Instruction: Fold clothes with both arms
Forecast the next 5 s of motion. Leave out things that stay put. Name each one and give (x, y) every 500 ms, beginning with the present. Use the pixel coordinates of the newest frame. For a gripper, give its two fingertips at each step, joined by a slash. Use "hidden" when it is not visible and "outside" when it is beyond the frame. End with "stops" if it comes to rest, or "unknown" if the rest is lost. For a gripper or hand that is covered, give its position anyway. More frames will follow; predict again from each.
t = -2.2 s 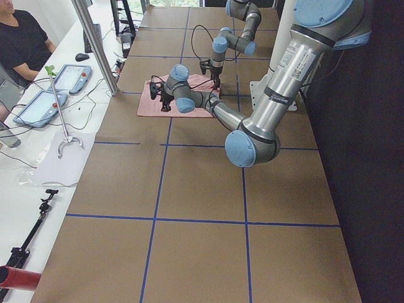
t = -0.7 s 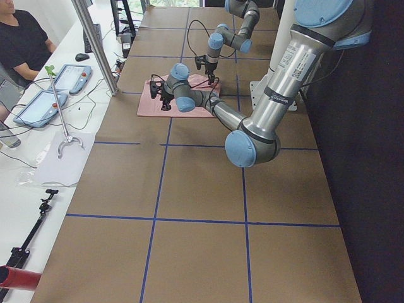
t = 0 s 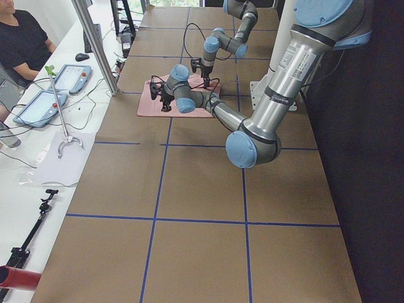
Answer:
robot's left gripper: (163, 111)/(162, 102) (163, 111)/(162, 102) (163, 109)/(162, 101) (166, 106)/(165, 97) stops
robot's right gripper: (205, 88)/(202, 78) (202, 82)/(200, 72) (203, 75)/(201, 66) (203, 79)/(203, 70) (210, 83)/(215, 78) (214, 84)/(219, 80) (213, 84)/(218, 80) (214, 85)/(217, 81) (215, 84)/(216, 83) (215, 83)/(215, 83) (210, 84)/(216, 79)

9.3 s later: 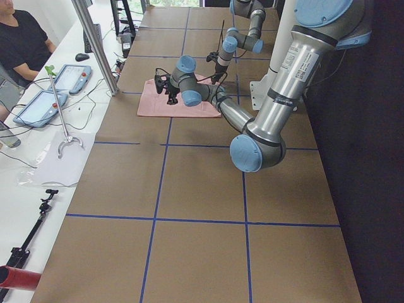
pink shirt: (181, 96) (181, 96) (182, 95) (182, 95) (183, 95) (185, 94) (187, 93) (190, 93) (192, 92) (189, 93) (187, 93)
robot's left gripper: (168, 104)/(167, 95) (169, 104)/(167, 95) (196, 101)/(192, 93) (217, 112)/(213, 105) (224, 116)/(219, 109) (224, 116)/(222, 114) (224, 108)/(224, 108) (231, 87)/(231, 87) (207, 84)/(207, 84) (187, 90)/(187, 90) (171, 101)/(171, 101)
robot's right gripper: (214, 85)/(216, 84) (215, 82)/(216, 82) (216, 80)/(216, 80) (216, 79)/(216, 79) (216, 79)/(216, 79) (216, 79)/(216, 79) (216, 78)/(216, 78) (226, 63)/(226, 63) (204, 64)/(204, 64) (190, 69)/(190, 69) (176, 76)/(177, 76)

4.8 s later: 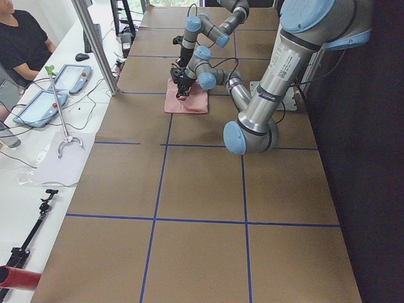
robot's left gripper: (178, 97)/(178, 97) (157, 110)/(157, 104) (162, 103)/(161, 96) (186, 93)/(186, 93) (187, 91)/(187, 91) (163, 92)/(163, 92) (152, 91)/(152, 91) (172, 90)/(172, 90) (180, 99)/(180, 99) (161, 102)/(161, 102) (145, 114)/(145, 114)
robot's right gripper: (182, 73)/(182, 73) (161, 76)/(166, 74) (161, 70)/(170, 66) (164, 66)/(173, 63) (167, 65)/(175, 61) (168, 64)/(177, 61) (169, 64)/(178, 61) (169, 63)/(178, 60) (170, 64)/(178, 60) (171, 64)/(179, 61) (170, 57)/(178, 54)

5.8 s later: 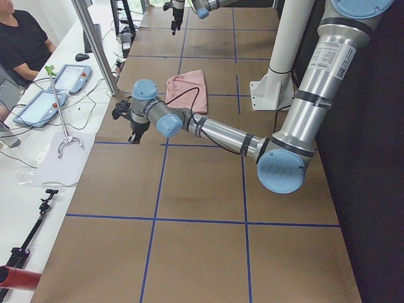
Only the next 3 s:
robot's left gripper: (139, 145)/(139, 145) (150, 160)/(150, 160) (158, 176)/(161, 171) (167, 204)/(175, 182) (169, 211)/(177, 188) stops
robot's right gripper: (175, 34)/(179, 30) (183, 27)/(186, 22) (190, 18)/(191, 13) (194, 8)/(194, 4) (197, 5)/outside stops

